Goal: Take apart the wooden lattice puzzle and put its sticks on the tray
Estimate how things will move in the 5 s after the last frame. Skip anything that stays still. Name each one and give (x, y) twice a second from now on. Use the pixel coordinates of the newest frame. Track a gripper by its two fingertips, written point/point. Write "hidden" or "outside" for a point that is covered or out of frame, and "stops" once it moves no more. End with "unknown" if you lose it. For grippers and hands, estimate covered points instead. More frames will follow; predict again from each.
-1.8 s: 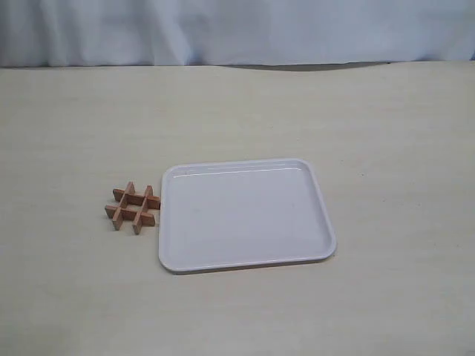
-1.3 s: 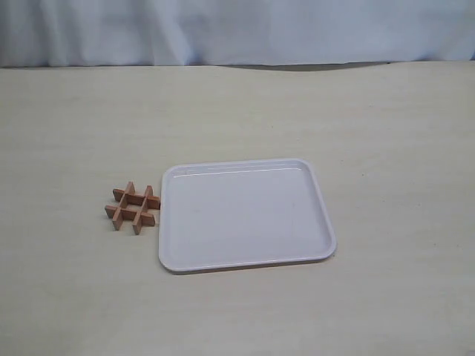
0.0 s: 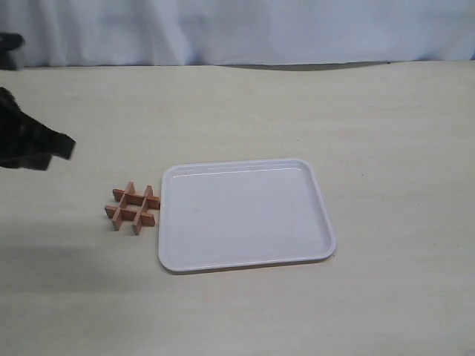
notched wooden stick: (123, 205) (123, 205) (123, 205) (124, 205) (124, 205) (130, 186) (139, 160) (172, 165) (217, 199) stops
white rectangular tray: (246, 215) (246, 215) (246, 215) (246, 215) (246, 215) (249, 216) (253, 216) stops
robot's left gripper: (44, 161)/(45, 161) (113, 206)/(113, 206) (120, 221)/(120, 222) (103, 216)/(124, 223) (108, 219)/(129, 225) (109, 226)/(127, 232) (114, 222)/(117, 223) (195, 169)/(199, 170) (195, 208)/(220, 221) (139, 180)/(169, 200) (105, 222)/(137, 237)

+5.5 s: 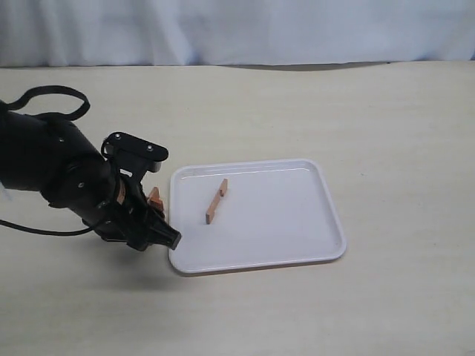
notched wooden stick: (217, 201) (219, 202) (221, 202) (225, 205) stops
notched wooden stick: (145, 211) (150, 210) (154, 210) (166, 178) (195, 156) (206, 192) (206, 195) stops
notched wooden stick: (142, 198) (147, 199) (152, 200) stops
robot's left gripper: (125, 227)/(155, 241) (131, 230)/(159, 244) (142, 232)/(145, 234) (137, 218)/(140, 220) (186, 184)/(189, 185) (197, 215)/(201, 216) (175, 195)/(203, 210) (103, 195)/(132, 213) (103, 187)/(154, 209) (107, 196)/(157, 217) (113, 210)/(161, 231)

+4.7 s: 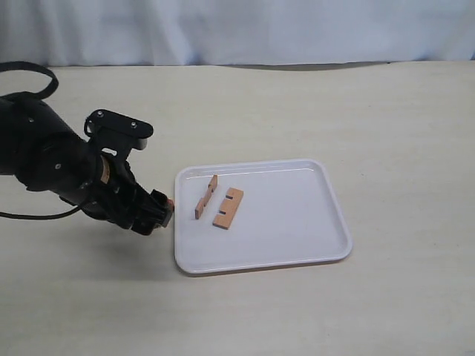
robot's left gripper: (108, 201)/(158, 222) (107, 208)/(155, 226) (110, 203)/(159, 219) (110, 207)/(160, 221) (118, 210)/(162, 222) (117, 165)/(165, 179) (248, 187)/(291, 211) (236, 153)/(291, 186) (117, 131)/(172, 168) (133, 145)/(174, 186) (146, 169)/(165, 205)

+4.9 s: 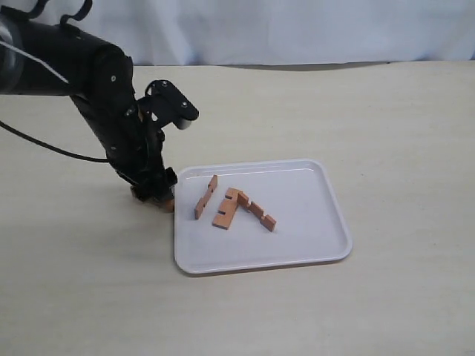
notched wooden stick: (153, 199) (152, 200) (150, 200) (148, 200) (145, 201) (247, 165) (300, 215) stops
robot's left gripper: (141, 166)/(165, 200) (153, 182)/(159, 211) (156, 185)/(162, 214) (156, 185)/(162, 215) (153, 202)/(153, 203) (244, 171)/(244, 172) (299, 190)/(307, 211) (280, 149)/(295, 192) (115, 140)/(115, 140) outside outside

